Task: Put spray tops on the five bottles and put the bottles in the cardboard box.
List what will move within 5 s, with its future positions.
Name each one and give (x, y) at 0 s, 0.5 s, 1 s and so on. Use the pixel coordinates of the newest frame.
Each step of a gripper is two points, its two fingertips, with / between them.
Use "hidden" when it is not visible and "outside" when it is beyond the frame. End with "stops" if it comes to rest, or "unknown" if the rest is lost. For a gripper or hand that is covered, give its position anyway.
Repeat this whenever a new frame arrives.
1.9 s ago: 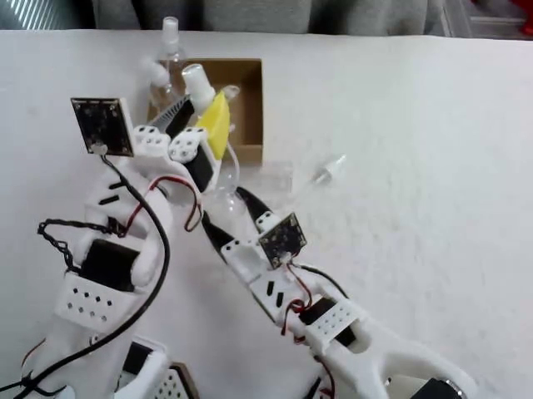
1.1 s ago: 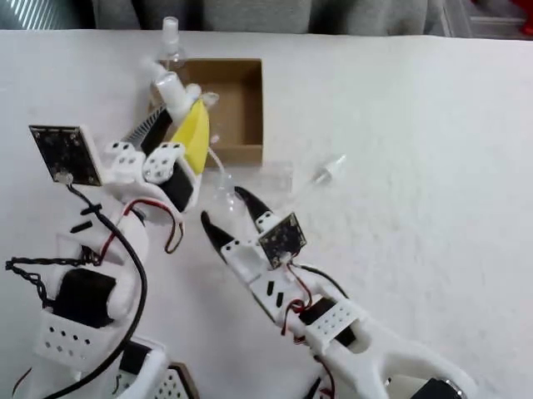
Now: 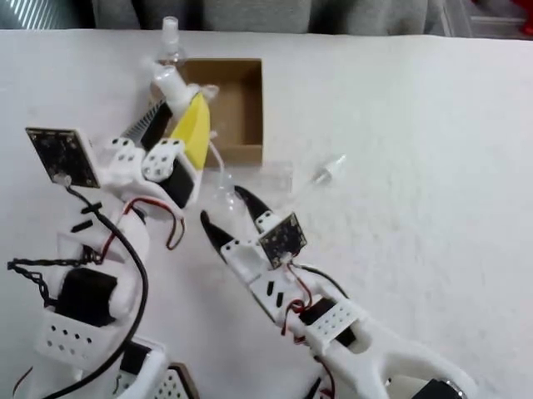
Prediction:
white spray top: (177, 95) (186, 102) (194, 121) (200, 138) (213, 153) (227, 165) (231, 165) (230, 166) (230, 168) (234, 166) (238, 164)
clear plastic bottle: (228, 205) (228, 205) (228, 205) (228, 207) (229, 207) (235, 205) (237, 204) stops
left gripper: (168, 100)/(201, 93) (178, 106)/(208, 100) (186, 125)/(214, 119) (191, 142)/(219, 138) (203, 156)/(231, 154) (216, 167)/(244, 167) (220, 167)/(249, 168) (219, 168)/(247, 169) (219, 171)/(248, 172) (219, 171)/(257, 178) (218, 172)/(265, 184)
right gripper: (203, 210)/(235, 185) (203, 210)/(235, 185) (203, 210)/(235, 185) (203, 212)/(234, 187) (204, 212)/(235, 187) (209, 207)/(242, 184) (211, 205)/(246, 181) (212, 204)/(247, 180) (213, 203)/(248, 179) (214, 200)/(250, 177) (215, 196)/(252, 174)

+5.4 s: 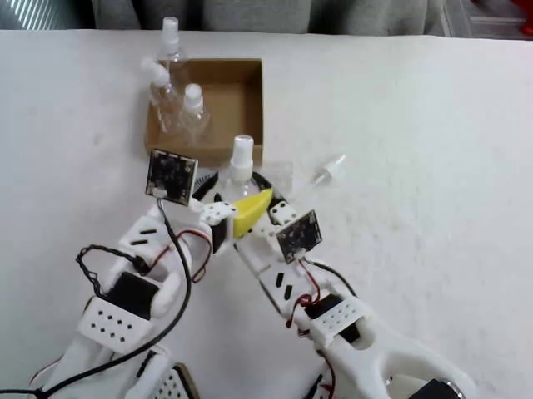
white spray top: (242, 163) (240, 163) (245, 160) (255, 155) (285, 121) (279, 58) (253, 46) (230, 60) (221, 70) (285, 43) (288, 18)
clear plastic bottle: (242, 202) (242, 202) (244, 199) (251, 194) (274, 156) (261, 102) (243, 87) (231, 93) (227, 99) (270, 78) (267, 55)
left gripper: (218, 172)/(272, 189) (199, 169)/(257, 188) (130, 162)/(189, 168) (70, 180)/(77, 180) (95, 195)/(100, 195) (105, 199)/(109, 199) (103, 193)/(108, 193) stops
right gripper: (217, 194)/(253, 172) (216, 194)/(252, 172) (220, 190)/(257, 170) (229, 185)/(266, 165) (252, 146)/(294, 131) (242, 86)/(287, 72) (224, 70)/(262, 55) (210, 78)/(243, 60) (207, 86)/(237, 69) (255, 61)/(293, 53) (257, 35)/(293, 32)

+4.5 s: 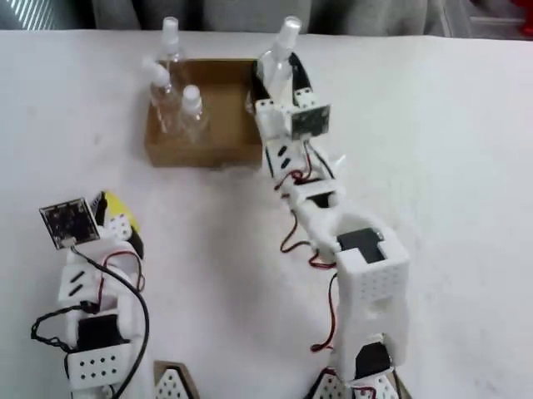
white spray top: (285, 43) (288, 18) (282, 11) (281, 8) (281, 9) (286, 15) (284, 20) (281, 22) hidden hidden hidden
clear plastic bottle: (270, 78) (267, 55) (266, 47) (264, 45) (263, 46) (264, 58) (264, 65) (268, 75) (281, 92) (293, 109) (303, 129)
left gripper: (102, 191)/(107, 191) (102, 191)/(107, 191) (102, 191)/(107, 191) (102, 191)/(107, 191) (102, 191)/(107, 191) (102, 191)/(107, 191) (102, 191)/(107, 191) (102, 191)/(107, 191) (102, 192)/(107, 192) (101, 193)/(106, 192) (101, 173)/(106, 172)
right gripper: (255, 61)/(293, 53) (257, 35)/(293, 32) (252, 27)/(288, 23) (251, 23)/(285, 20) (251, 24)/(285, 22) (254, 32)/(287, 33) (252, 41)/(285, 43) (254, 50)/(288, 53) (268, 60)/(302, 64) (281, 71)/(316, 75) (291, 89)/(326, 93)

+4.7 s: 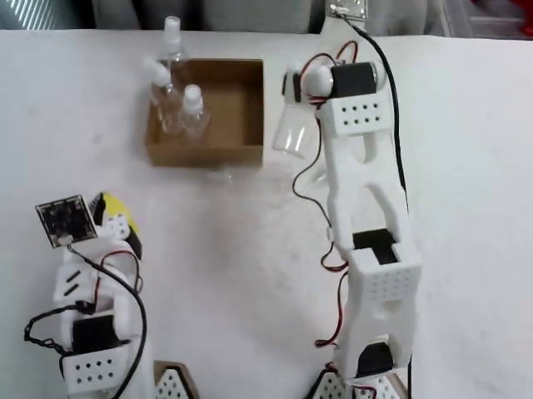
clear plastic bottle: (298, 116) (306, 137) (314, 158) (319, 178) (320, 197) (321, 204) stops
cardboard box: (207, 112) (207, 112) (207, 112) (207, 112) (207, 112) (207, 112) (207, 112) (208, 112) (220, 110) (234, 107) (246, 111)
tall clear spray bottle: (173, 62) (173, 62) (173, 62) (173, 62) (173, 62) (173, 62) (173, 62) (175, 62) (185, 62) (197, 61) (210, 62)
clear bottle with side nozzle: (167, 98) (167, 98) (167, 98) (167, 98) (167, 98) (167, 98) (167, 98) (169, 98) (181, 97) (196, 96) (207, 100)
small clear spray bottle: (194, 116) (194, 116) (194, 116) (194, 116) (194, 116) (194, 116) (194, 116) (195, 116) (208, 115) (223, 112) (234, 116)
left gripper: (101, 193)/(106, 192) (100, 160)/(106, 158) (100, 126)/(106, 125) (107, 107)/(113, 106) (126, 109)/(132, 109) (141, 114)/(148, 114) (153, 121)/(159, 121) (156, 121)/(163, 121) (168, 122)/(174, 122) (182, 122)/(188, 122) (193, 124)/(200, 124)
right gripper: (286, 75)/(321, 79) (293, 99)/(329, 102) (300, 123)/(336, 126) (304, 148)/(340, 149) (305, 172)/(341, 173) (305, 181)/(341, 183) stops

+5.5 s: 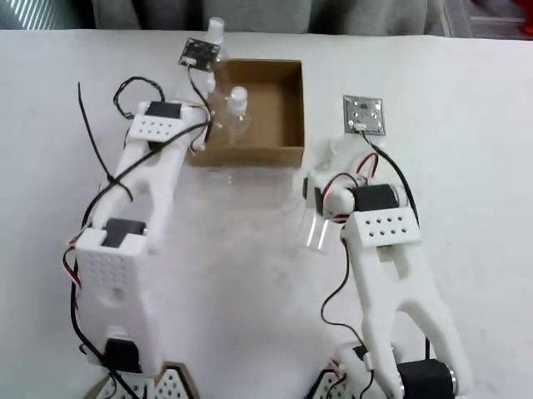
clear plastic bottle: (321, 203) (321, 203) (321, 203) (321, 203) (327, 195) (331, 166) (331, 121) (308, 91) (295, 65) (293, 61) (300, 61)
left gripper: (195, 125)/(202, 125) (196, 126)/(202, 126) (203, 127)/(211, 127) (203, 124)/(211, 124) (194, 133)/(202, 133) (187, 188)/(194, 189) (175, 221)/(182, 221) (171, 219)/(177, 219) stops
right gripper: (306, 178)/(342, 180) (306, 178)/(342, 180) (306, 178)/(342, 180) (306, 178)/(342, 180) (314, 171)/(351, 175) (320, 137)/(360, 142) (321, 96)/(364, 98) (297, 66)/(338, 62) (283, 42)/(321, 40) (277, 43)/(312, 36) (283, 42)/(318, 35)

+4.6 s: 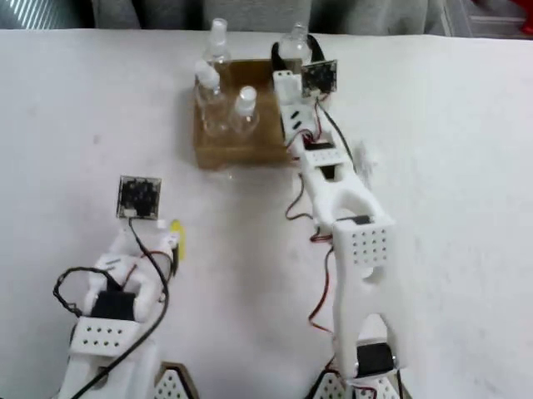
clear plastic bottle: (293, 61) (301, 61) (310, 61) (329, 81) (355, 119) (394, 184) (429, 238) (431, 250) (431, 251) (438, 233) (425, 196)
right gripper: (276, 43)/(310, 35) (285, 42)/(320, 35) (295, 40)/(330, 36) (316, 57)/(354, 54) (341, 99)/(382, 97) (376, 174)/(415, 178) (408, 237)/(444, 245) (410, 253)/(446, 261) (411, 253)/(446, 261) (419, 234)/(455, 242) (410, 193)/(446, 199)

